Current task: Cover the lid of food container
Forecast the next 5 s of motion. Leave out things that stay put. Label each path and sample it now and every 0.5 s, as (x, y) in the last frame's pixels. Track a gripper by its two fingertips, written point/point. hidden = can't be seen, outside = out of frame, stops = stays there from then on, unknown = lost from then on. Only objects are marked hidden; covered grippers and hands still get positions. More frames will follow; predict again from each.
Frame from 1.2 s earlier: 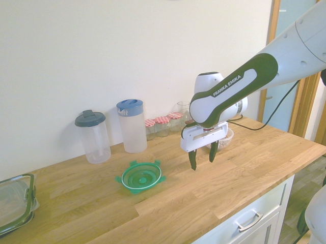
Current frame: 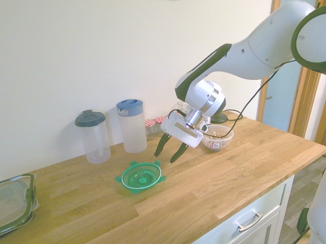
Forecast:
green round lid: (141, 177) (141, 177) (141, 177) (141, 177) (138, 178) (136, 176) (149, 164) (180, 133) (213, 107) (227, 100) (229, 107)
robot gripper: (155, 156)/(171, 163) (145, 167)/(161, 175) (141, 166)/(157, 174) (142, 168)/(156, 174) (144, 170)/(153, 173) (147, 170)/(151, 171) (158, 155)/(161, 156) (185, 121)/(188, 120) (212, 96)/(215, 93) (222, 89)/(224, 86) (222, 97)/(223, 95)

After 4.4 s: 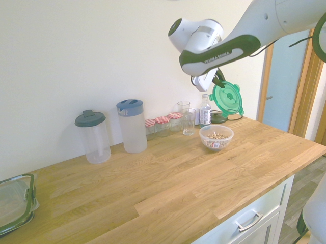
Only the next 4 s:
green round lid: (227, 99) (229, 106) (230, 112) (225, 119) (219, 121) (219, 122) (217, 124) (216, 127) (216, 130)
robot gripper: (223, 87)/(225, 84) (222, 96)/(223, 93) (221, 104)/(222, 102) (215, 111)/(216, 109) (210, 113)/(211, 111) (209, 115)/(210, 113) (208, 119)/(210, 111) (205, 124)/(209, 112) (201, 129)/(208, 114)

